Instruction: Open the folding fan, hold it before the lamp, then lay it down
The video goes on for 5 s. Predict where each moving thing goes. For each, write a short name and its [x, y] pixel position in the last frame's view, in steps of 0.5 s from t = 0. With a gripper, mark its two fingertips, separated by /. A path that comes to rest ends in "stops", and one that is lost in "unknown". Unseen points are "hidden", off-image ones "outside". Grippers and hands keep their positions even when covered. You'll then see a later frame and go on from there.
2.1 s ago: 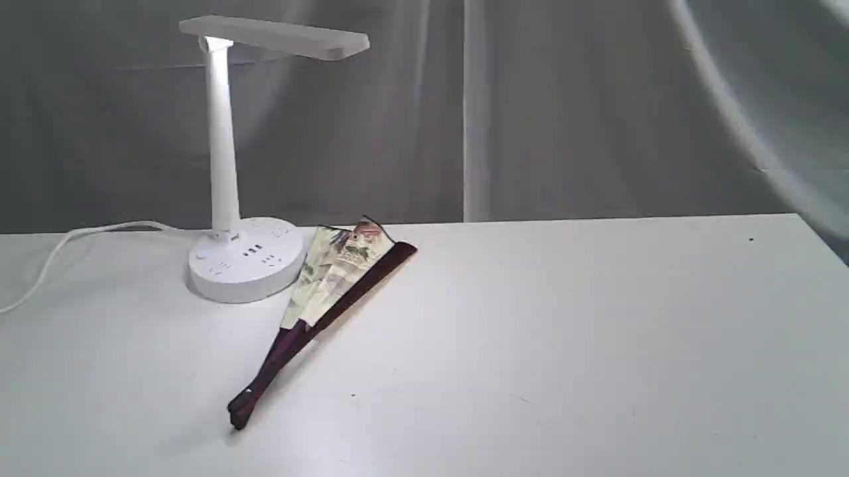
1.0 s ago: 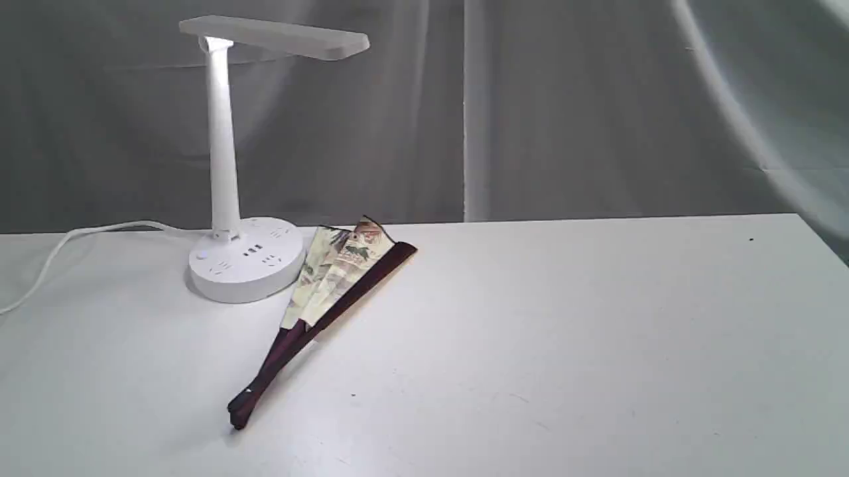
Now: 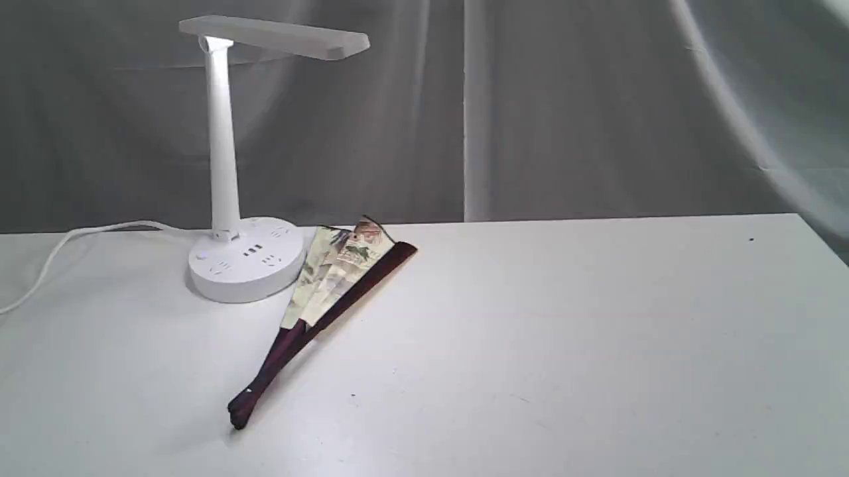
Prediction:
robot's left gripper: outside outside outside outside outside outside [166, 306]/[166, 306] [209, 347]/[209, 347] [228, 343]/[264, 353] [251, 355]/[295, 370] [245, 373]/[288, 390]
robot's right gripper: outside outside outside [766, 248]/[766, 248] [639, 274]/[639, 274] [619, 298]/[619, 298] [614, 337]/[614, 337] stops

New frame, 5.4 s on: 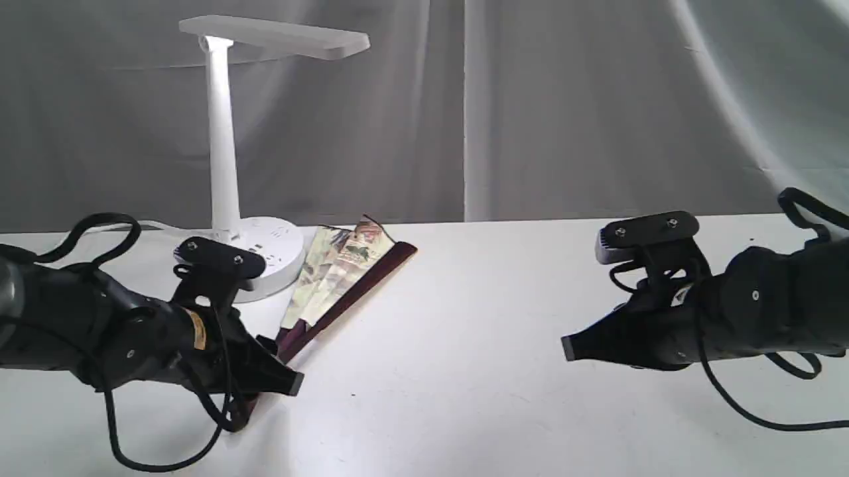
folding paper fan: [329, 295] [333, 295] [338, 295] [353, 297] [370, 299] stops
robot's left gripper: [236, 357]/[281, 373] [227, 341]/[241, 343] [254, 370]/[254, 370] [336, 389]/[336, 389] [365, 404]/[365, 404] [342, 351]/[342, 351] [344, 353]/[344, 353] [347, 354]/[347, 354] stops
robot's right gripper: [614, 340]/[614, 340] [613, 342]/[613, 342] [613, 343]/[613, 343] [613, 343]/[613, 343] [595, 347]/[595, 347] [426, 294]/[426, 294] [420, 312]/[421, 315] [505, 247]/[507, 247] [699, 210]/[701, 210] [613, 237]/[613, 237] [655, 259]/[655, 259]

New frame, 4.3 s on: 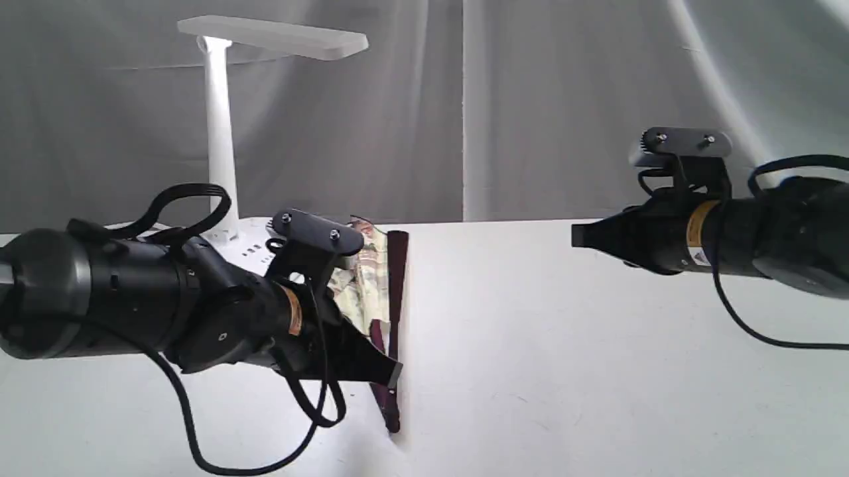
robot's left gripper: [348, 353]/[349, 353] [350, 351]/[350, 351] [350, 348]/[350, 348] [338, 357]/[339, 357] [214, 345]/[214, 345] [214, 341]/[214, 341] [220, 348]/[220, 348] [228, 366]/[228, 366] stops
robot's right gripper: [618, 232]/[618, 232] [642, 247]/[642, 247] [630, 278]/[630, 278] [498, 260]/[498, 260] [454, 278]/[465, 306] [415, 287]/[425, 292] [418, 255]/[435, 247] [612, 296]/[613, 296] [393, 297]/[432, 295] [359, 340]/[407, 332] [373, 339]/[394, 335]

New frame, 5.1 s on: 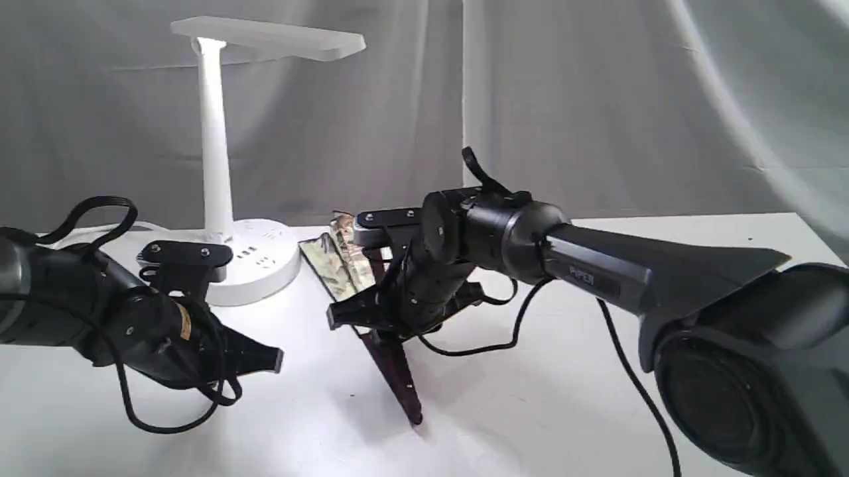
folding paper fan: [367, 298] [380, 288] [394, 268] [416, 254] [442, 253] [467, 272] [477, 287] [479, 290] [479, 290] [473, 287] [468, 283]
robot's left gripper: [227, 367]/[227, 367] [231, 365]/[231, 365] [250, 375]/[250, 375] [246, 345]/[247, 345] stops
robot's right gripper: [373, 337]/[394, 334] [405, 305]/[423, 303] [410, 267]/[424, 267] [427, 243]/[439, 244] [473, 296]/[484, 293] [491, 318]/[499, 315] [474, 316]/[516, 304] [515, 257]/[562, 261] [489, 286]/[527, 306] [483, 282]/[512, 306] [489, 287]/[494, 292]

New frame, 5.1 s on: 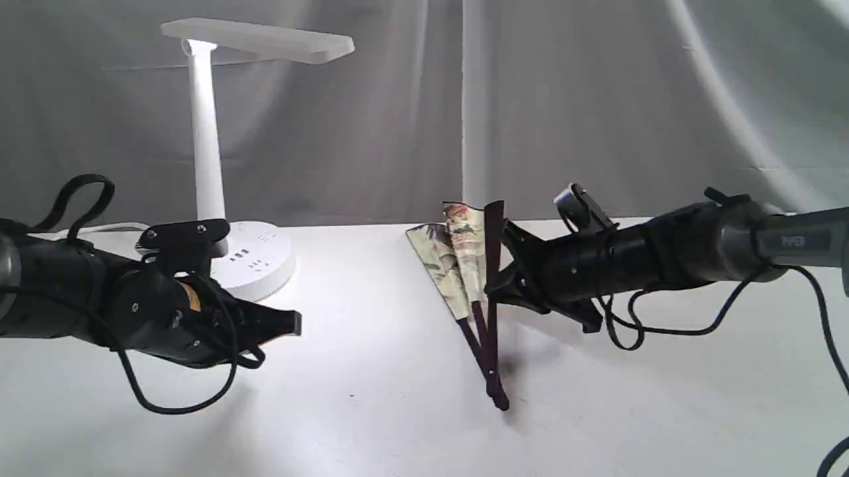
folding paper fan: [467, 282] [452, 257] [437, 231] [436, 227] [436, 225] [436, 223] [436, 227] [435, 237] [430, 248] [412, 260] [397, 256]
robot's left gripper: [252, 342]/[252, 342] [251, 345]/[251, 345] [252, 346]/[252, 346] [277, 402]/[277, 402] [359, 423]/[359, 423] [228, 386]/[228, 386] [296, 319]/[296, 318] [364, 302]/[364, 302] [358, 250]/[359, 228] [350, 272]/[354, 227] [336, 281]/[343, 237]
robot's right gripper: [488, 287]/[493, 292] [462, 254]/[465, 258] [469, 225]/[470, 230] [470, 222]/[471, 227] [470, 222]/[471, 227] [470, 222]/[471, 226] [470, 226]/[471, 230] [469, 243]/[471, 247] [469, 244]/[471, 248] [442, 255]/[443, 259] [425, 264]/[426, 268]

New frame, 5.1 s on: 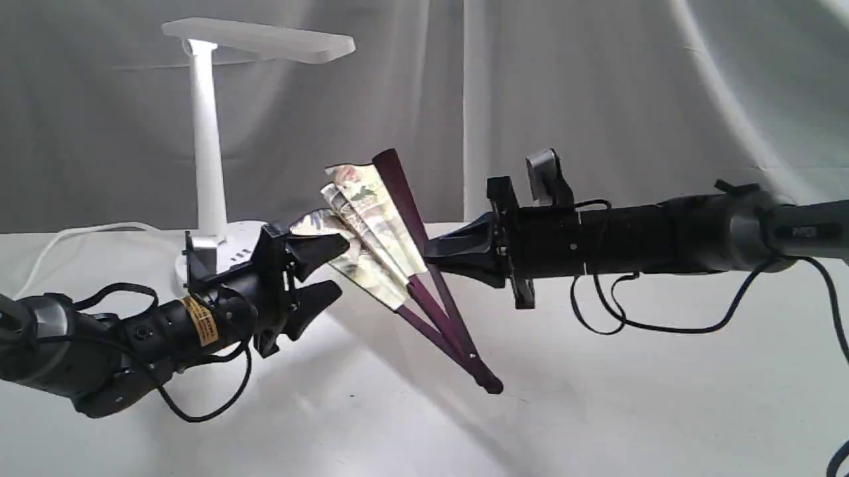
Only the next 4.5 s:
folding paper fan: [394, 254] [392, 252] [382, 253] [370, 257] [372, 260] [380, 275] [388, 290] [396, 316] [400, 334] [401, 337]
robot's left gripper: [339, 285]/[347, 241] [345, 269]/[346, 224] [326, 268]/[331, 230] [325, 260]/[328, 236] [328, 246]/[328, 240] [330, 237]/[330, 235] [346, 243]/[346, 241] [365, 272]/[365, 270] [373, 288]/[373, 287] [375, 293]/[375, 291]
robot's right gripper: [424, 256]/[426, 260] [424, 249]/[426, 253] [406, 253]/[407, 257] [400, 255]/[402, 259] [401, 256]/[402, 261] [400, 260]/[402, 264] [417, 228]/[430, 267] [519, 235]/[521, 236] [677, 205]/[677, 205] [618, 208]/[618, 208]

